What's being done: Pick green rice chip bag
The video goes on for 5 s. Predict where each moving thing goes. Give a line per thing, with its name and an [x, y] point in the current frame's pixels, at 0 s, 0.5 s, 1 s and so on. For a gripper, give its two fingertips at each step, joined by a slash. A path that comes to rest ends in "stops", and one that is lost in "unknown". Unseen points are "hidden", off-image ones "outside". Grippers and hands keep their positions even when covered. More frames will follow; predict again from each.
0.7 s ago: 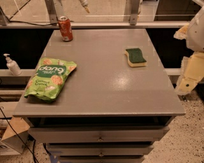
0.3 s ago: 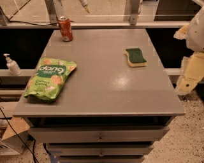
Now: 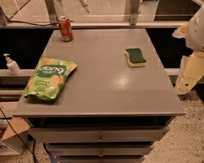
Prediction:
robot gripper: [174, 35]/[179, 92] [140, 33]/[154, 94] [104, 35]/[124, 95] [74, 38]/[99, 95] [60, 41]/[87, 94] [61, 42]/[85, 93] [56, 43]/[79, 89] [50, 45]/[73, 86] [46, 50]/[69, 86] [45, 55]/[66, 86] [48, 65]/[64, 85]

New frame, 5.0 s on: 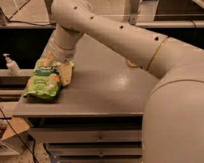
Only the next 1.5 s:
green rice chip bag: [47, 78] [41, 75] [43, 70] [49, 65]
robot gripper: [48, 65]/[64, 85] [48, 63]/[57, 76] [51, 57]/[57, 67] [56, 47]/[61, 57]

